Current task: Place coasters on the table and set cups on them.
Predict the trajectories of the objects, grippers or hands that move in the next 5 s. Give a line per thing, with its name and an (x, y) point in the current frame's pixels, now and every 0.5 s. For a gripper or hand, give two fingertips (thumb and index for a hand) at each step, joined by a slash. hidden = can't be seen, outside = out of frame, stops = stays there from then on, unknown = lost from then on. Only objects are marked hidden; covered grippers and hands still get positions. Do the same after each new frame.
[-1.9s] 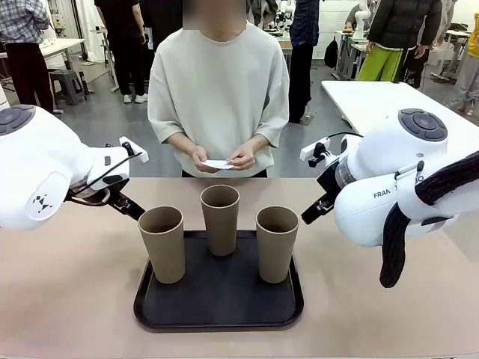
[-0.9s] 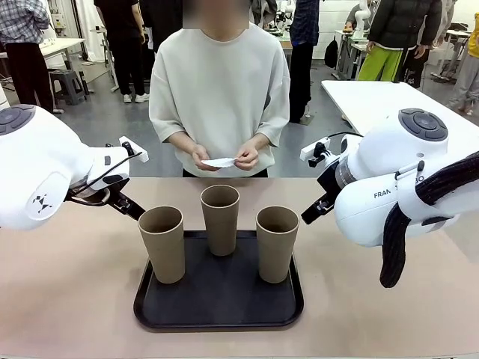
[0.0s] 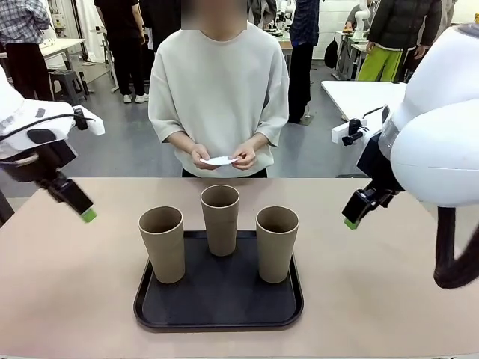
white paper coaster: (223, 161) (224, 159) (224, 160) (224, 160) (224, 160) (227, 160) (304, 180) (334, 193) (347, 203) (361, 212) (361, 212)
stack of white paper coasters: (216, 161) (216, 159) (217, 160) (217, 160) (217, 161) (218, 161) (216, 161) (214, 159) (213, 156) (212, 153) (206, 154)
hand on the left: (207, 159)/(215, 166) (208, 157)/(216, 164) (209, 159)/(217, 165) (209, 159)/(217, 165) (209, 159)/(217, 165) (210, 159)/(218, 165) (208, 159)/(216, 166) (206, 157)/(215, 163) (204, 154)/(214, 160) (203, 151)/(213, 157) (197, 152)/(207, 158)
hand on the right: (233, 156)/(231, 163) (231, 155)/(231, 162) (232, 156)/(231, 163) (232, 156)/(231, 163) (233, 156)/(231, 163) (239, 155)/(234, 162) (313, 176)/(316, 176) (300, 173)/(303, 173) (262, 162)/(262, 166) (224, 150)/(220, 158) (219, 152)/(215, 158)
robot's left gripper: (92, 216)/(67, 198) (82, 223)/(58, 205) (39, 192)/(42, 202) (7, 182)/(15, 211) outside outside stops
robot's right gripper: (381, 203)/(350, 222) (384, 207)/(353, 227) (397, 206)/(383, 196) (438, 234)/(433, 208) (465, 234)/(460, 206) (471, 232)/(466, 204) (470, 233)/(465, 205) (470, 233)/(465, 205) (470, 233)/(465, 205) (470, 233)/(465, 205) (441, 218)/(428, 212)

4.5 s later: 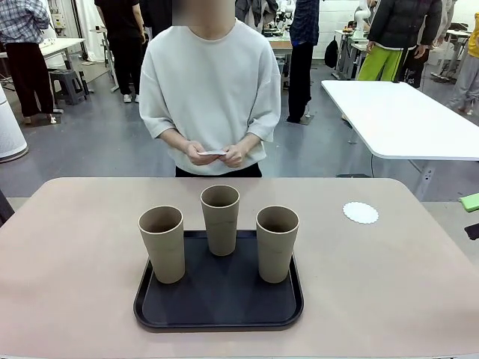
stack of white paper coasters: (212, 153) (206, 154) (204, 154) (214, 154) (223, 153) stops
hand on the left: (203, 151)/(213, 157) (197, 152)/(207, 158) (195, 153)/(204, 159) (206, 152)/(213, 158) (215, 151)/(221, 157) stops
hand on the right: (224, 150)/(220, 158) (219, 152)/(215, 158) (216, 153)/(213, 158) (226, 152)/(222, 157) (234, 151)/(229, 156) stops
robot's right gripper: (470, 233)/(465, 205) (441, 218)/(428, 212) (366, 213)/(363, 235) (355, 216)/(352, 240) (357, 201)/(359, 226) (344, 208)/(355, 235) (343, 213)/(351, 237) (345, 208)/(352, 232) (343, 211)/(352, 236) (323, 217)/(331, 244) (306, 223)/(311, 249)

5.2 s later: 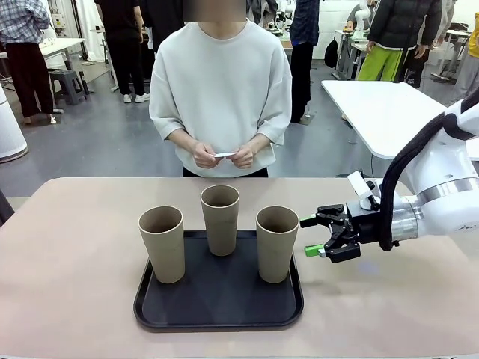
brown cup: (276, 243) (276, 243) (276, 243) (276, 243) (276, 243) (276, 243) (275, 241) (277, 223) (297, 174) (329, 151) (362, 129)
robot's right gripper: (302, 225)/(307, 251) (297, 229)/(302, 255) (288, 234)/(295, 260) (284, 236)/(291, 262) (277, 237)/(285, 263) (270, 240)/(277, 263) (267, 238)/(273, 260) (269, 224)/(275, 244) (283, 155)/(288, 172) (286, 154)/(291, 170) (334, 130)/(337, 145)

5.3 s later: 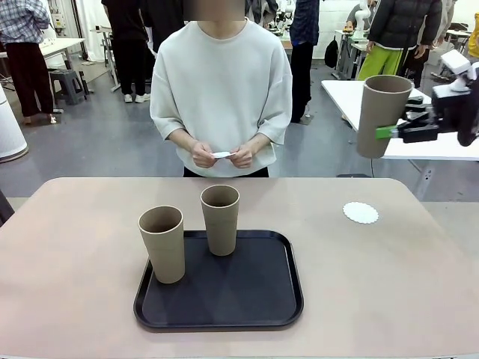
brown cup: (382, 115) (411, 118) (416, 120) (411, 124) (397, 144) (389, 160) (381, 172) (374, 180) stops
robot's right gripper: (375, 116)/(378, 131) (406, 120)/(413, 132) (405, 121)/(412, 134) (402, 124)/(409, 137) (384, 147)/(393, 159) (380, 160)/(389, 172) (372, 171)/(381, 185) (365, 179)/(373, 193) stops

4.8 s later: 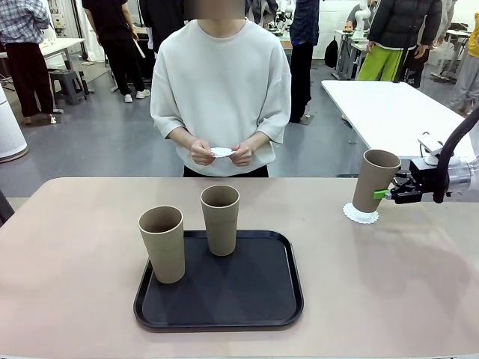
robot's right gripper: (366, 178)/(374, 194) (365, 182)/(373, 198) (364, 184)/(372, 199) (363, 185)/(371, 199) (361, 186)/(369, 200) (361, 186)/(370, 202) (361, 186)/(371, 202) (361, 186)/(371, 201) (364, 189)/(375, 204) (376, 194)/(386, 209) (415, 186)/(433, 205)

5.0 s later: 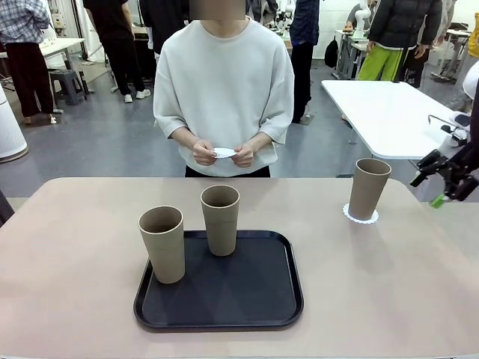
robot's right gripper: (415, 186)/(433, 205) (418, 150)/(421, 175) (418, 135)/(410, 160) (426, 130)/(419, 152) (422, 130)/(414, 153) (422, 131)/(415, 153) (430, 136)/(413, 154) (444, 153)/(414, 166) (442, 176)/(420, 169) outside/(474, 153) outside

